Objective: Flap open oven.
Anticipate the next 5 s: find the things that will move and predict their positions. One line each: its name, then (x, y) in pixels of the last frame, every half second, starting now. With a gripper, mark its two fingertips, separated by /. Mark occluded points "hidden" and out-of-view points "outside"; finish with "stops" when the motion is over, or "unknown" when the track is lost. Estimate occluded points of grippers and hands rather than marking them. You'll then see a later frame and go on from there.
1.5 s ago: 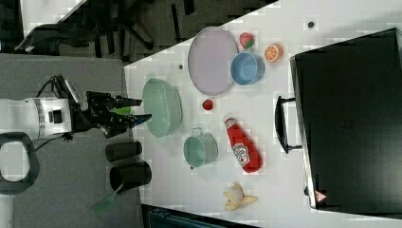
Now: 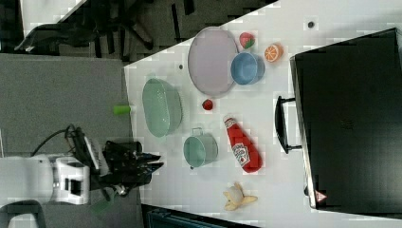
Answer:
oven door with black handle: (291, 124) (291, 124) (291, 124) (291, 124) (291, 124) (291, 124) (289, 124) (285, 123) stops
black two-finger gripper: (160, 157)/(164, 164) (198, 140)/(203, 145) (242, 132)/(247, 136) (265, 130)/(270, 132) (282, 128)/(286, 130) (292, 125)/(295, 126) (285, 125)/(288, 126) (273, 124)/(275, 126) (268, 124)/(269, 127) (270, 127)/(271, 130) (262, 125)/(264, 128)

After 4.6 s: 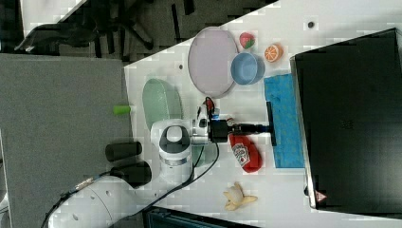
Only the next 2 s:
black two-finger gripper: (271, 128)/(271, 130) (261, 125)/(263, 128) (230, 126)/(232, 131) (169, 133)/(167, 142) (138, 137)/(133, 148)

